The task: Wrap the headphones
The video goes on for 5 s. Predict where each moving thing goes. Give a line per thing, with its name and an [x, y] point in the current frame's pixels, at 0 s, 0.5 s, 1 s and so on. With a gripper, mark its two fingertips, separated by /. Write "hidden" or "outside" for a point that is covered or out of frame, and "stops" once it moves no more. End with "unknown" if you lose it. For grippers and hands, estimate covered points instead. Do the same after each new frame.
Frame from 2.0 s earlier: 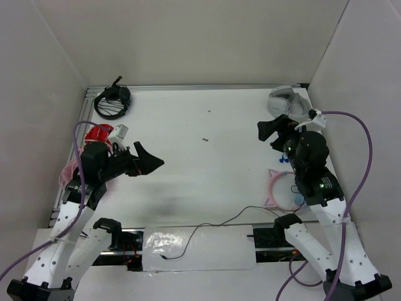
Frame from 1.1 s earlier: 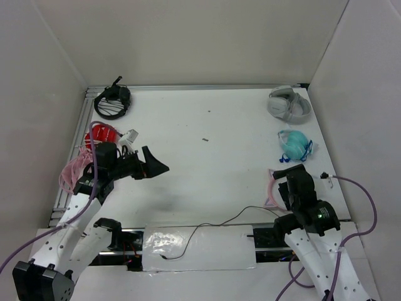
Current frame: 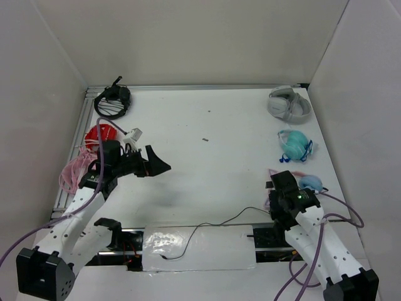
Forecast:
pink and blue cat-ear headphones: [293, 191] [293, 190] [284, 182] [255, 176] [210, 150] [201, 141] [203, 140] [205, 143] [207, 147] [207, 145] [205, 138]
black headphone cable: [237, 217] [237, 217] [237, 216] [229, 216] [206, 199] [203, 190] [206, 190] [208, 193] stops
robot's left gripper: [158, 167]/[170, 166] [159, 165]/[171, 165] [155, 162]/[169, 163] [159, 163]/[172, 165] [169, 168]/[177, 172] [169, 166]/[180, 169] [184, 171]/[195, 171] [188, 164]/[195, 161] [186, 163]/[191, 160] [186, 160]/[190, 158] [180, 145]/[183, 145]
robot's right gripper: [268, 189]/[271, 211] [276, 193]/[275, 211] [273, 200]/[273, 201] [258, 196]/[260, 200] [224, 166]/[228, 167] [219, 155]/[222, 156] [211, 161]/[213, 164] [208, 166]/[211, 169] [206, 169]/[208, 172] [205, 168]/[207, 171] [202, 162]/[221, 170]

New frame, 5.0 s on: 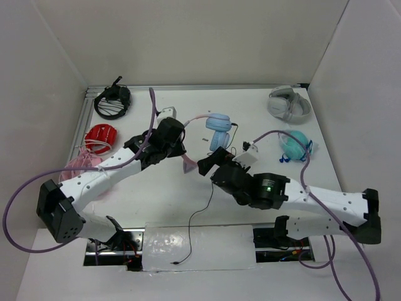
pink and blue cat-ear headphones: [206, 139] [195, 102] [197, 91] [194, 82] [184, 86] [156, 90] [179, 105] [199, 128] [207, 132] stops
black headphone cable: [210, 196] [201, 176] [204, 171] [207, 160] [223, 145] [238, 140] [231, 147] [219, 159] [214, 163] stops
robot's left gripper: [180, 147]/[183, 147] [169, 108]/[172, 108] [169, 94]/[173, 94] [170, 81]/[174, 80] [163, 89]/[167, 88] [131, 104]/[134, 102] [153, 111]/[157, 110] [176, 137]/[179, 136] [181, 137]/[184, 136] [183, 134]/[187, 134] [181, 133]/[185, 133]
robot's right gripper: [200, 161]/[218, 172] [227, 165]/[248, 167] [201, 166]/[218, 155] [193, 173]/[205, 161] [214, 152]/[214, 152] [263, 151]/[263, 151] [241, 153]/[241, 153] [211, 142]/[230, 143] [212, 136]/[230, 142] [226, 135]/[236, 142] [216, 138]/[233, 143]

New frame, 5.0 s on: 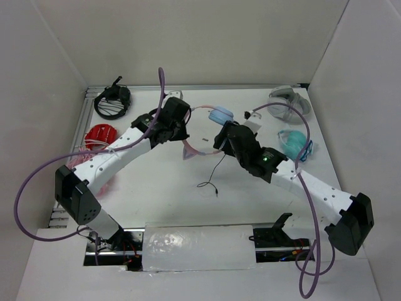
pink and blue cat-ear headphones: [208, 130] [212, 114] [211, 104] [209, 102] [194, 83] [188, 80] [187, 86] [182, 90] [181, 85] [180, 94] [194, 129]
black headphone cable: [217, 163] [226, 168] [228, 168] [227, 169] [220, 161] [216, 157] [214, 160] [211, 163] [209, 162] [211, 163] [225, 163]
robot's left gripper: [181, 133]/[185, 133] [182, 115]/[186, 114] [181, 105]/[185, 105] [182, 98]/[186, 99] [167, 74]/[170, 74] [165, 78]/[168, 78] [166, 79]/[169, 79] [166, 84]/[169, 85] [166, 73]/[168, 75] [167, 75]/[170, 76] [178, 110]/[180, 112]
robot's right gripper: [216, 138]/[233, 143] [214, 161]/[234, 161] [231, 164]/[251, 164] [226, 162]/[244, 155] [220, 168]/[235, 158] [218, 171]/[234, 158] [223, 162]/[225, 161] [231, 158]/[235, 155] [222, 168]/[236, 158] [221, 166]/[221, 166] [243, 135]/[243, 135]

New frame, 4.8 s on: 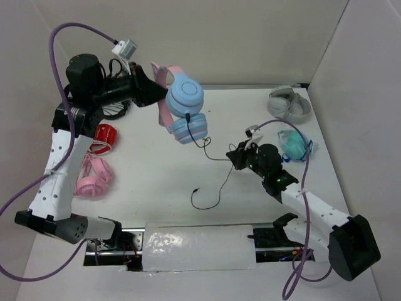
pink and blue cat-ear headphones: [180, 104] [211, 158] [209, 152] [206, 144] [198, 132] [193, 109] [195, 96] [211, 115] [230, 139] [245, 159] [248, 171]
black headphone cable: [214, 164] [238, 161] [233, 148] [226, 135] [219, 144] [209, 150] [203, 145] [212, 148] [222, 154] [232, 159] [239, 158]
robot's left gripper: [169, 90]/[171, 92] [203, 138]/[204, 140] [203, 153]/[206, 155] [194, 144]/[196, 146] [172, 128]/[176, 129] [170, 115]/[173, 115] [169, 97]/[172, 96] [186, 109]/[188, 109] [202, 125]/[205, 127] [234, 136]/[236, 139] [235, 148]/[237, 151]
robot's right gripper: [227, 153]/[227, 153] [248, 131]/[248, 131] [252, 112]/[252, 112] [235, 106]/[235, 106] [220, 125]/[220, 125] [199, 171]/[199, 171] [201, 169]/[201, 169] [214, 148]/[214, 148] [232, 127]/[233, 127] [231, 116]/[235, 116] [235, 94]/[239, 95]

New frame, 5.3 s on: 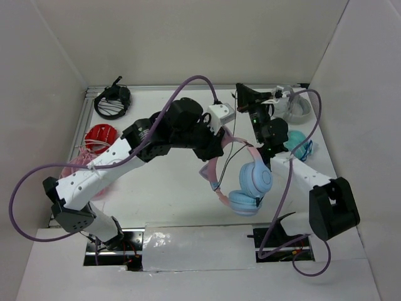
pink and blue cat-ear headphones: [238, 174] [228, 171] [221, 152] [224, 134] [234, 115] [237, 126] [230, 164] [235, 174] [232, 170] [229, 159] [226, 144]
black headphone cable: [234, 151] [232, 159] [219, 160] [219, 148] [223, 133] [225, 137] [225, 152] [238, 144] [235, 148] [226, 152] [222, 142]
robot's left gripper: [221, 149]/[223, 152] [206, 156]/[209, 158] [199, 143]/[202, 144] [202, 122]/[205, 123] [209, 106]/[212, 108] [217, 106]/[220, 108] [207, 145]/[210, 147] [213, 161]/[215, 163] [209, 161]/[212, 162] [205, 155]/[208, 156] [204, 140]/[207, 140]
robot's right gripper: [239, 83]/[239, 83] [260, 73]/[260, 73] [250, 89]/[268, 89] [244, 149]/[259, 161] [232, 161]/[241, 177] [219, 172]/[221, 175] [237, 125]/[237, 125] [247, 98]/[247, 98] [238, 120]/[238, 120] [220, 160]/[220, 157] [208, 177]/[208, 170]

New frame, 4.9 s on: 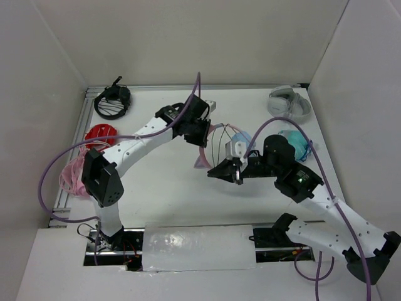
pink and blue cat-ear headphones: [226, 148] [229, 126] [227, 120] [230, 126] [232, 126] [234, 128] [237, 123] [229, 137] [227, 156] [225, 169] [221, 178]
black headphone cable: [221, 145] [224, 127] [220, 122] [223, 127] [225, 127] [224, 126] [226, 123] [222, 134] [222, 152] [222, 162] [218, 168]
robot's left gripper: [203, 145]/[206, 146] [203, 122]/[206, 123] [200, 115]/[203, 116] [207, 119]/[210, 121] [210, 120]/[213, 122] [211, 119]/[214, 120] [211, 114]/[214, 115] [206, 121]/[209, 123] [209, 139]/[211, 141] [212, 151]/[214, 154] [208, 154]/[210, 157]
robot's right gripper: [207, 175]/[207, 172] [210, 177]/[220, 159] [223, 177]/[237, 171] [223, 177]/[240, 160] [215, 168]/[227, 153] [224, 159]/[224, 159] [236, 158]/[236, 158] [235, 151]/[235, 151] [244, 148]/[244, 148] [241, 152]/[241, 152] [238, 162]/[238, 162]

